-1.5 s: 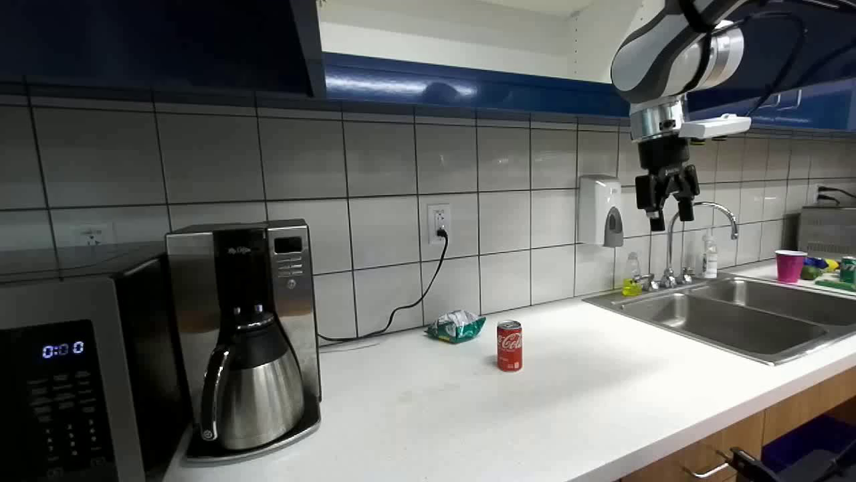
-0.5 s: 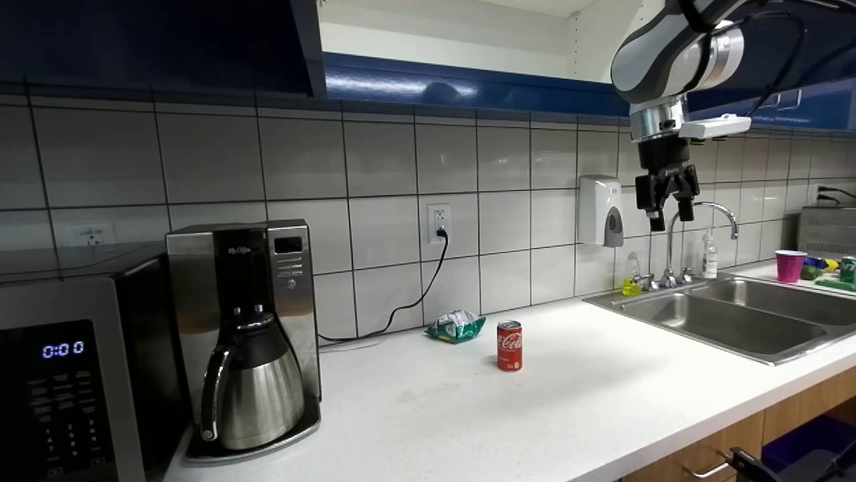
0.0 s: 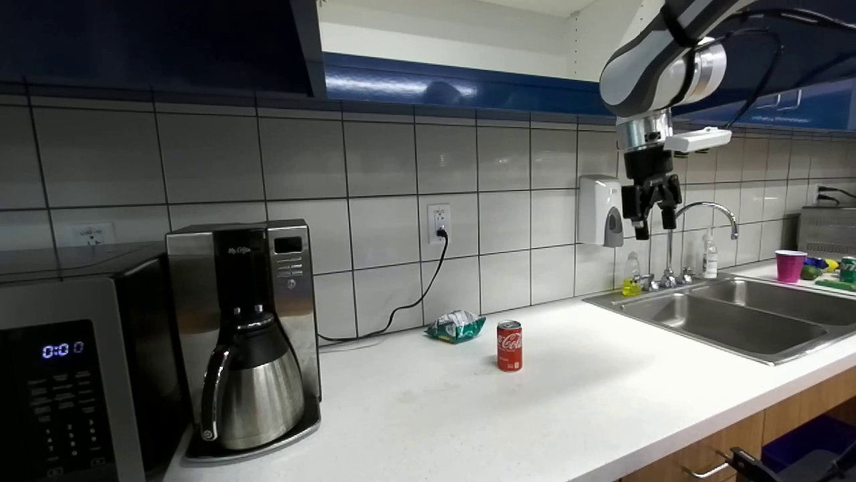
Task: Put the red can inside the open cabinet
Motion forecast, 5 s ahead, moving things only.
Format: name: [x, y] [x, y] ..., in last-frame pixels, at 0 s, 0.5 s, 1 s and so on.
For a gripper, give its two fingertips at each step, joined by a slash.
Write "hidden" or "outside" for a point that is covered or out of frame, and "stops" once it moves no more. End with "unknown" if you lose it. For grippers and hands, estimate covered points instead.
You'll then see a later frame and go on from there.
gripper: [669, 229]/[646, 239] [628, 266]/[610, 279] [603, 292]/[586, 307] [577, 310]/[563, 326] [561, 325]/[545, 341] [551, 332]/[535, 348] [544, 336]/[527, 352] [540, 339]/[520, 354] [538, 338]/[518, 353] [531, 337]/[511, 353] [527, 338]/[507, 353]

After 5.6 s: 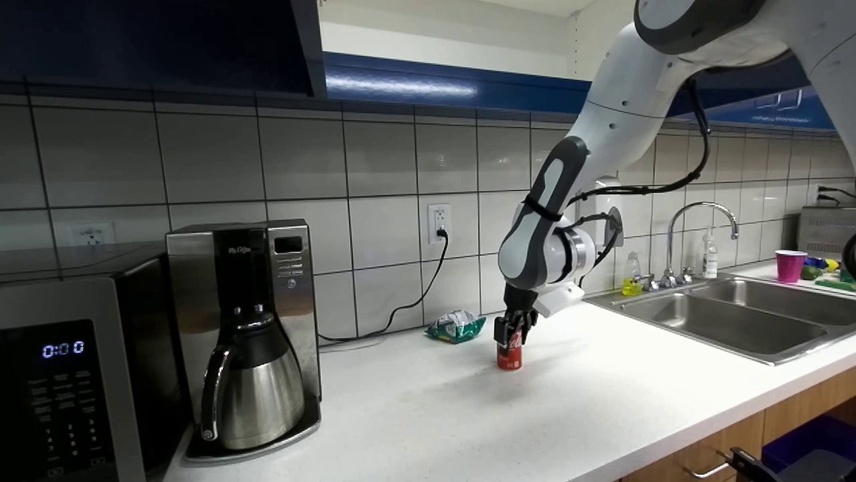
red Coca-Cola can: [510, 345] [508, 344] [527, 330] [538, 314] [551, 284] [571, 246] [581, 192] [586, 131] [582, 89] [574, 55] [564, 37]
gripper: [520, 343]/[505, 354] [518, 342]/[504, 353] [542, 330]/[528, 340] [551, 314]/[537, 323] [561, 289]/[546, 298] [583, 249]/[567, 257] [600, 194]/[583, 200] [601, 128]/[581, 133] [604, 86]/[582, 90] [592, 54]/[570, 57] [579, 38]/[556, 41]

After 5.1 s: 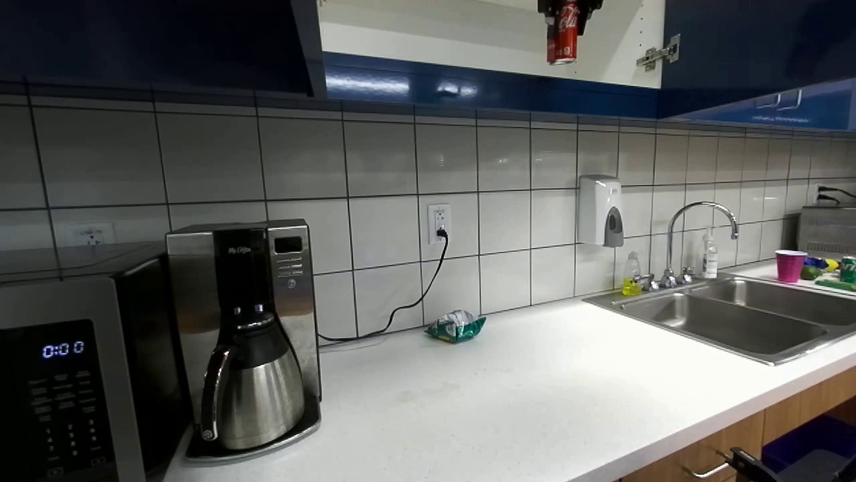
red Coca-Cola can: [562, 35] [557, 35] [551, 47] [548, 58] stops
gripper: [578, 35]/[554, 39] [572, 36]/[549, 40] [566, 51]/[543, 54] [563, 60]/[541, 63] [570, 57]/[537, 62] [571, 53]/[537, 57] [578, 49]/[544, 52] [595, 37]/[561, 40] [614, 33]/[581, 34] [622, 86]/[591, 89] [630, 168]/[602, 176]

